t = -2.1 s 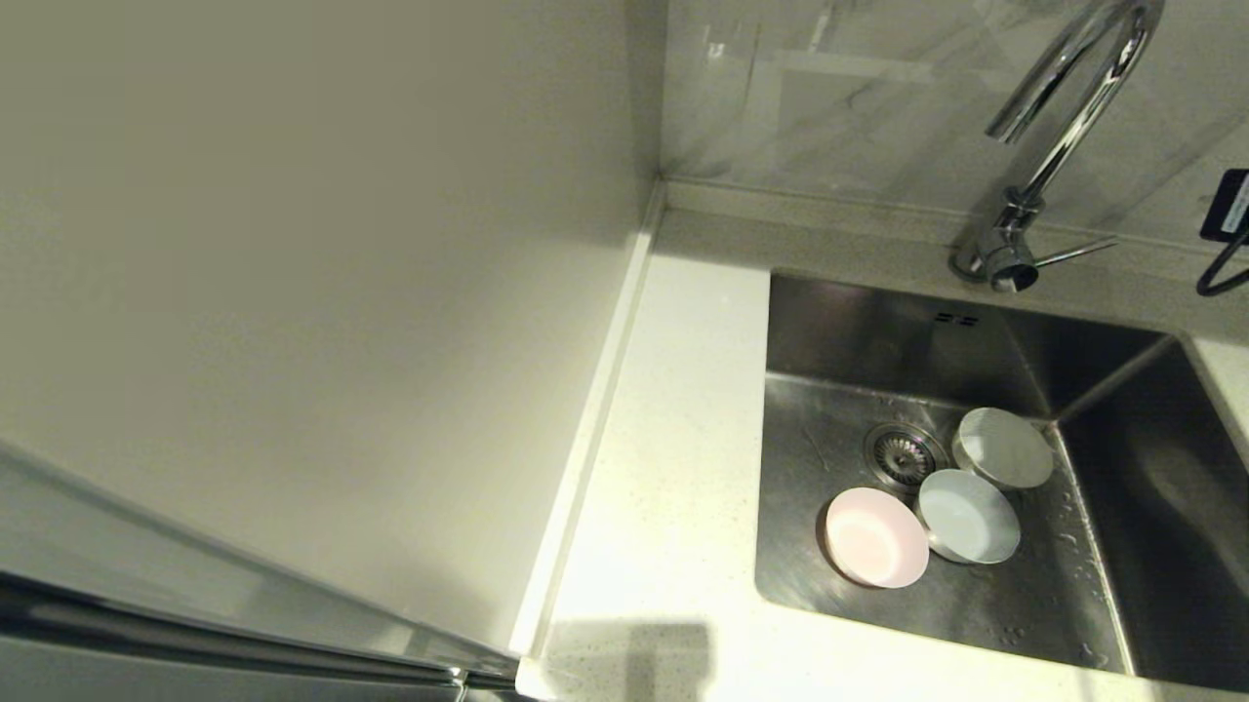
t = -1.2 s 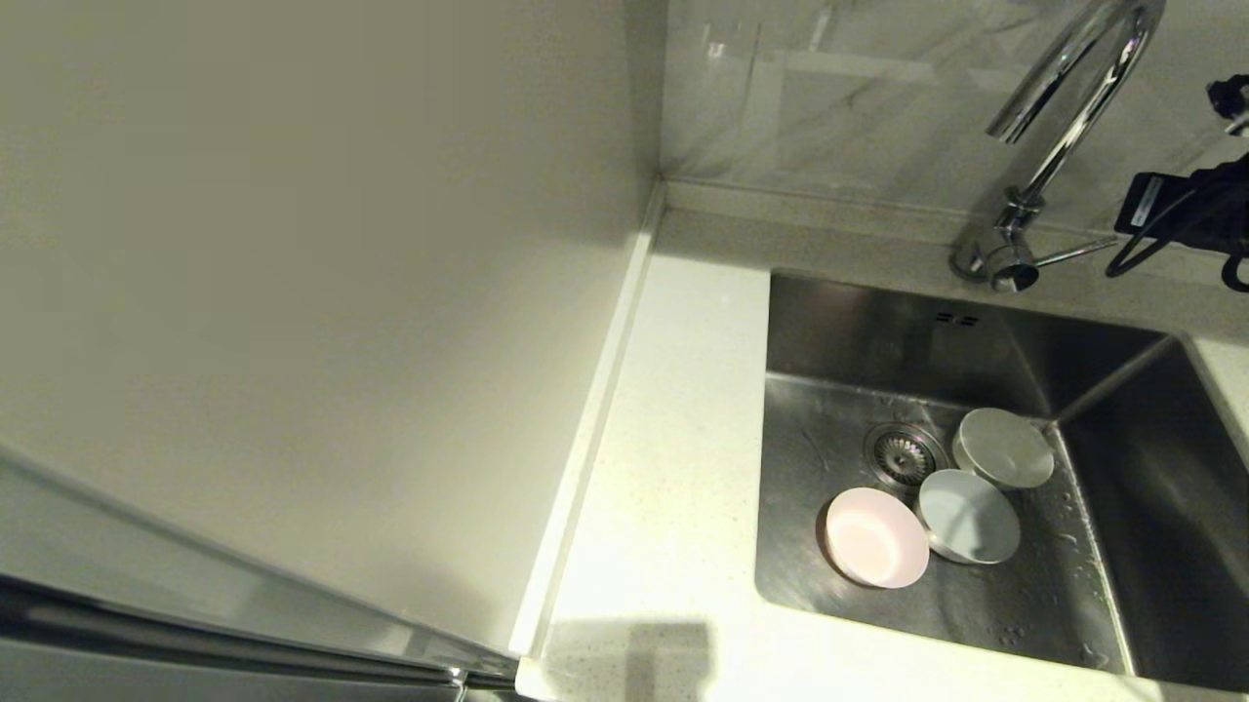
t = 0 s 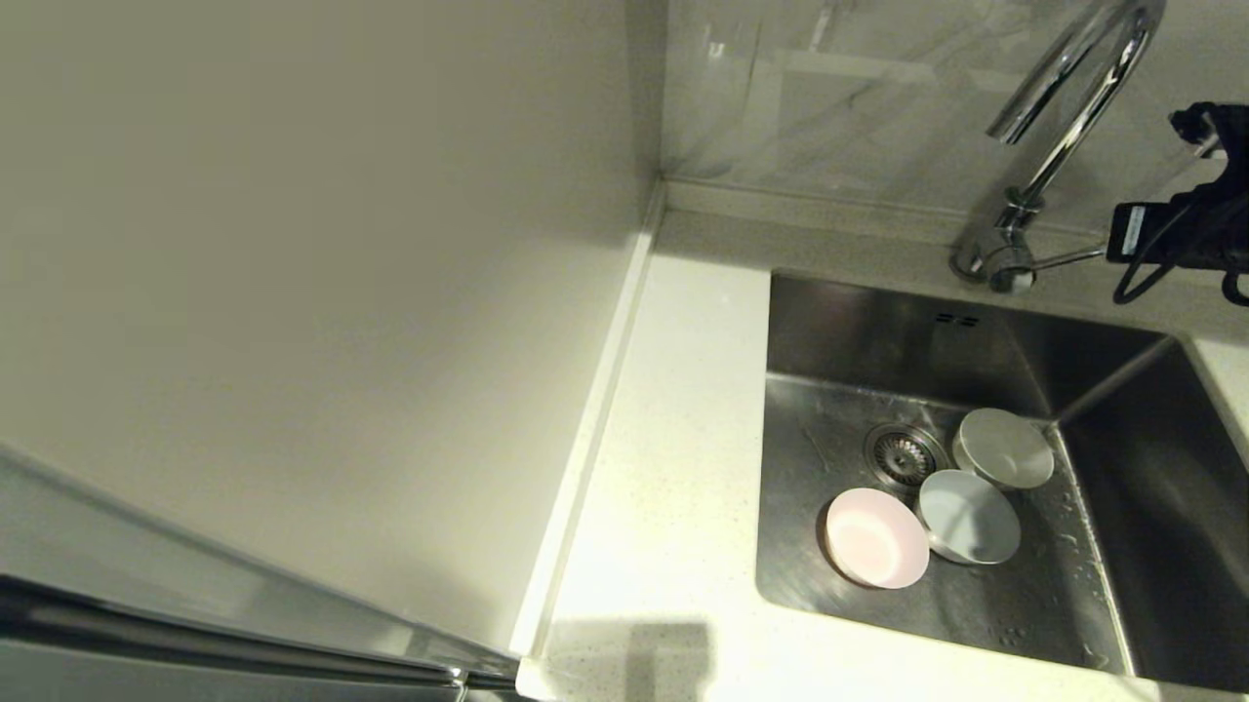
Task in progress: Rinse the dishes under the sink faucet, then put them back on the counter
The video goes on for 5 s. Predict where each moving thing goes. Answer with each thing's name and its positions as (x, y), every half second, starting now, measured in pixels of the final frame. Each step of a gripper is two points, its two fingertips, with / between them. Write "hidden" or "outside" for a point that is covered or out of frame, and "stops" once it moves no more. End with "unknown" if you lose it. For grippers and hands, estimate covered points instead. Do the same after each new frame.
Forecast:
robot's right gripper: (1107, 247)/(1110, 247) (1112, 260)/(1115, 260) (1199, 219)/(1202, 219) outside outside outside outside outside outside stops

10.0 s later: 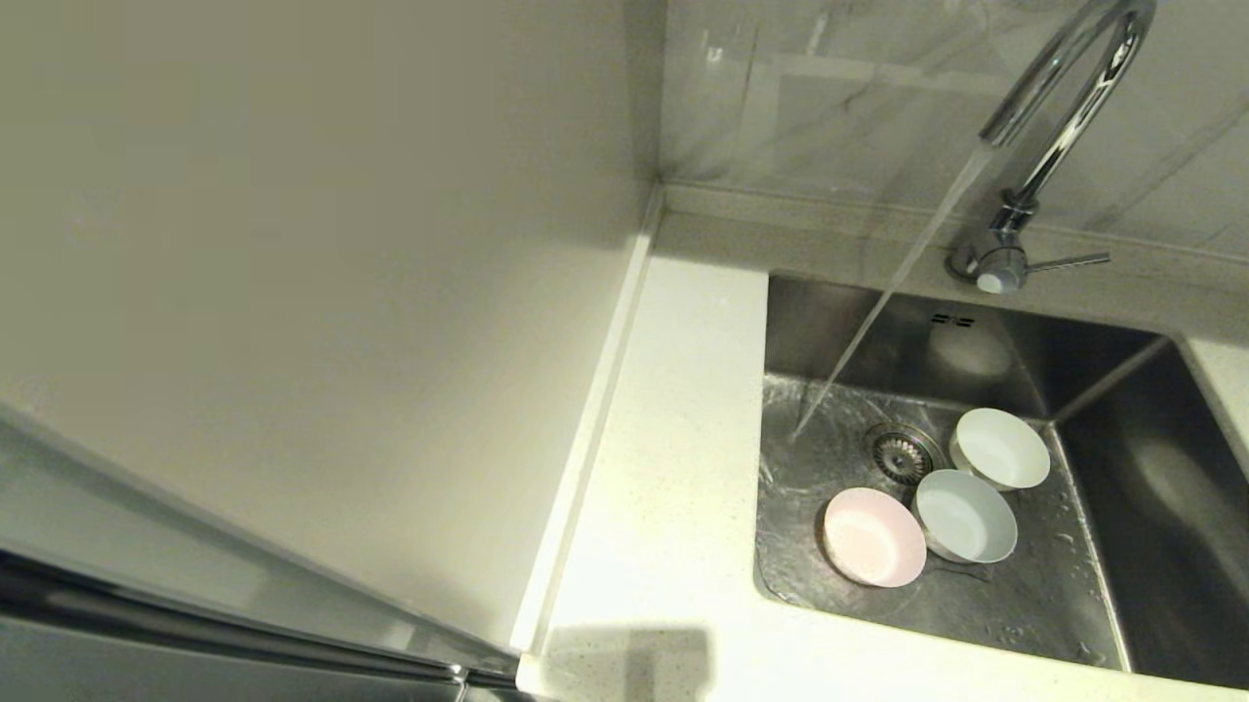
robot's right gripper: outside outside outside outside outside outside outside outside outside (1182, 317)/(1185, 318) (1125, 320)/(1127, 321)

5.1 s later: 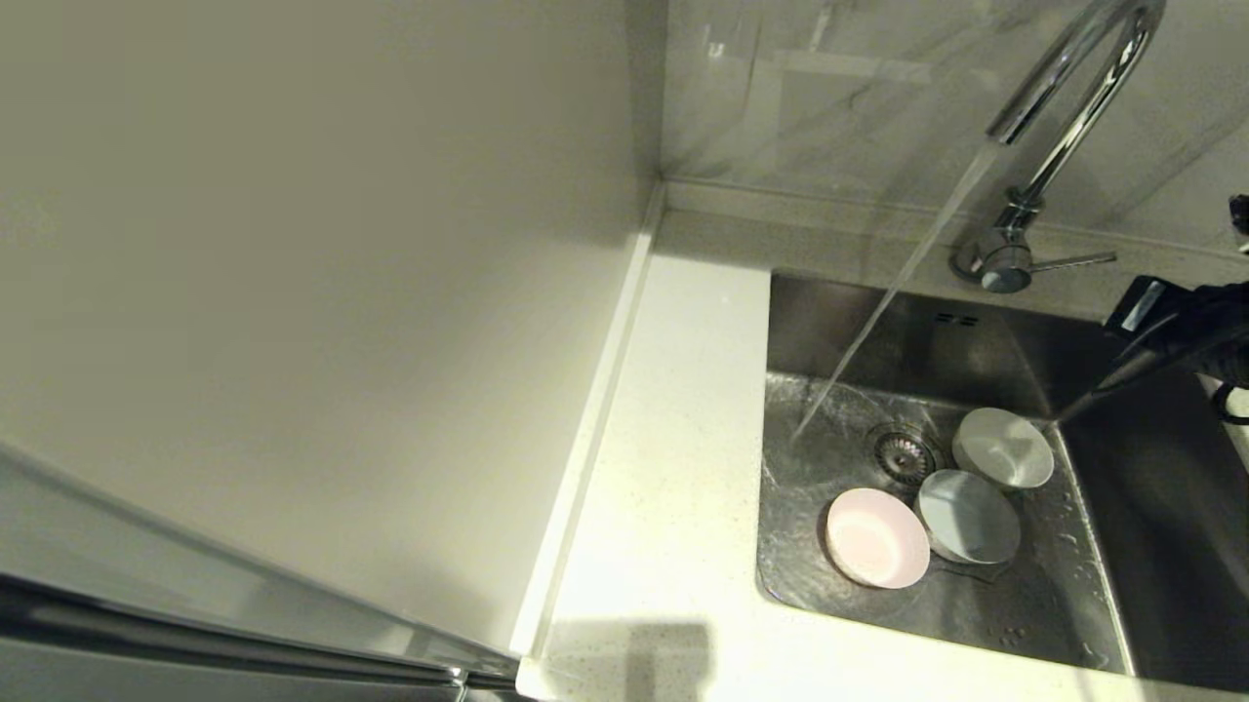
robot's right gripper: (1118, 316)/(1120, 317) (1068, 300)/(1070, 302) (1051, 271)/(1053, 272) (1046, 265)/(1048, 266) (1055, 285)/(1057, 286) (1059, 257)/(1061, 258) (1058, 246)/(1060, 247) (1057, 238)/(1059, 239) (1046, 221)/(1048, 222) (1038, 209)/(1039, 211) (1044, 194)/(1046, 196)

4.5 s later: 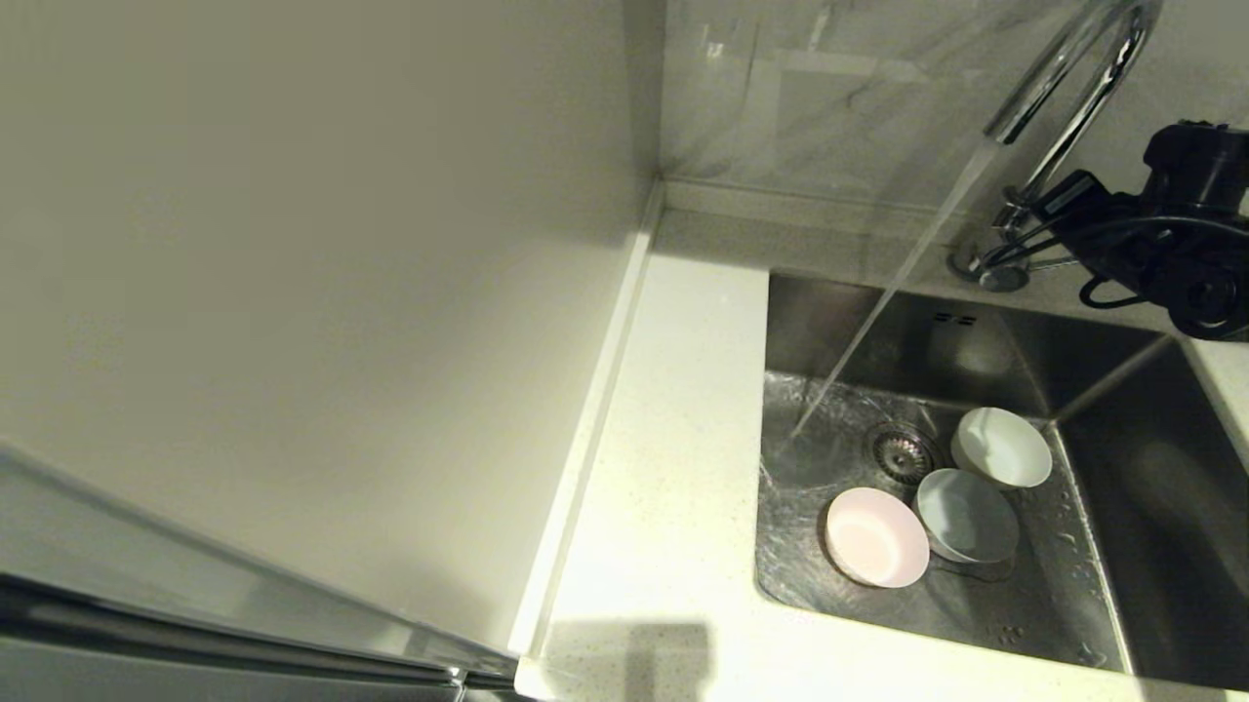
robot's right gripper: (1037, 210)/(1038, 211) (1048, 191)/(1049, 193) (1176, 162)/(1178, 163) (1187, 250)/(1189, 251) (1095, 283)/(1098, 284) (1056, 269)/(1057, 270) (1043, 248)/(1045, 249) (1072, 272)/(1074, 273) (1171, 376)/(1173, 377) outside (1220, 532)/outside

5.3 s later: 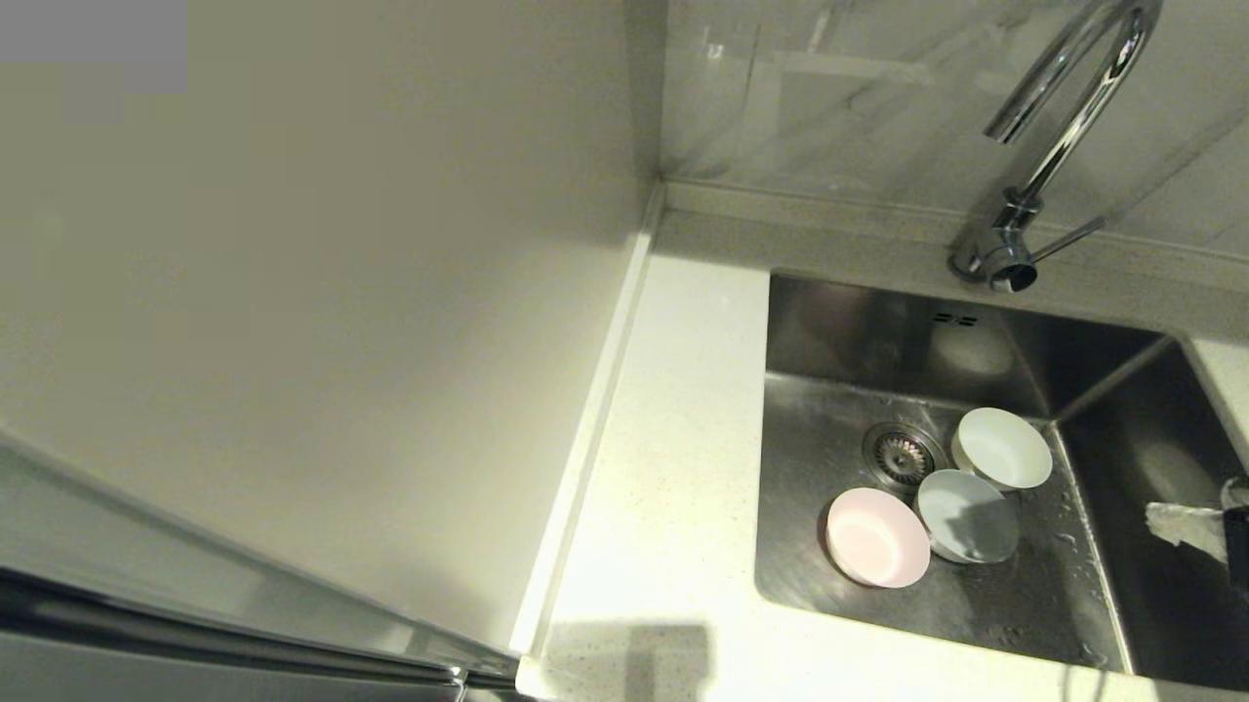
white bowl: (1003, 449) (1003, 449) (1003, 449) (1003, 449) (1003, 449) (1004, 449) (1009, 449) (1029, 440) (1074, 427) (1092, 384) (1079, 337)
robot's right gripper: (1153, 510)/(1226, 500) (1026, 451)/(1106, 440) (970, 442)/(1053, 439) (946, 439)/(1027, 441) (925, 436)/(1001, 439) (929, 442)/(985, 444) (962, 440)/(964, 440) (972, 423)/(974, 423) (1045, 392)/(1048, 392) (1051, 346)/(1053, 348) (1090, 188)/(1090, 193)

